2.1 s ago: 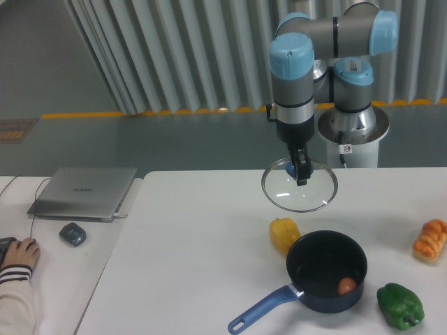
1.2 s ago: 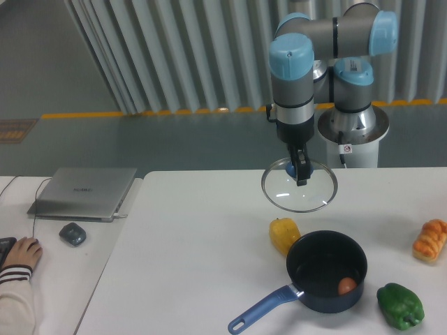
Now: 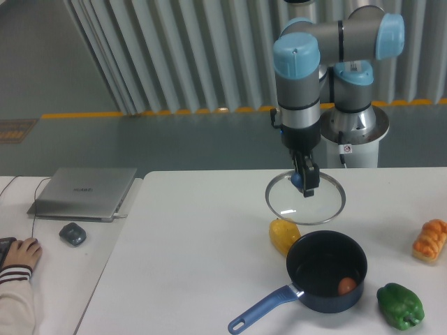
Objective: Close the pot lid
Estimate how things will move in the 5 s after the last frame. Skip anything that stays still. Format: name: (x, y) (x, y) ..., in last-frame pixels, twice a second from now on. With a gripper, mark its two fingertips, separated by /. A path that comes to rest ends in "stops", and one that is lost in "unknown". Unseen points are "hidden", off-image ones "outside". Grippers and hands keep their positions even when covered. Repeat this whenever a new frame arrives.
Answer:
glass lid with blue knob: (305, 197) (312, 212) (318, 226) (323, 240) (324, 247) (324, 249) (323, 250) (323, 251) (321, 251) (319, 254) (319, 258)
gripper: (307, 194)/(302, 182) (319, 217)/(313, 204) (323, 230)/(316, 217) (325, 237)/(317, 224) (326, 245)/(317, 232) (326, 246)/(318, 234) (325, 250)/(316, 237) (325, 252)/(316, 239) (324, 253)/(315, 241) (323, 256)/(313, 243) (323, 261)/(312, 249)

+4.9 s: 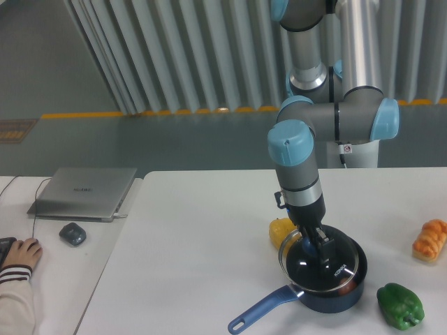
glass lid with blue knob: (318, 258) (320, 259) (323, 260) (326, 261) (329, 263) (332, 263) stops
gripper: (323, 260)/(312, 248) (324, 261)/(314, 249) (330, 262)/(320, 249) (331, 262)/(321, 250) (332, 266)/(321, 253) (336, 266)/(326, 253) stops

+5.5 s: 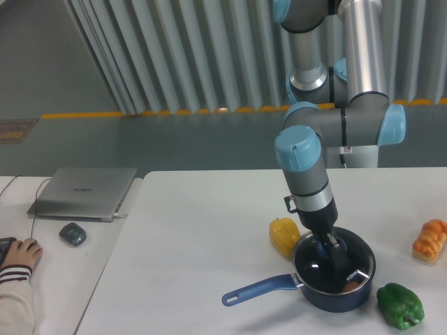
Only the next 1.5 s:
gripper: (337, 265)/(328, 251) (339, 269)/(322, 244) (328, 247)/(311, 223) (310, 218)/(295, 193)

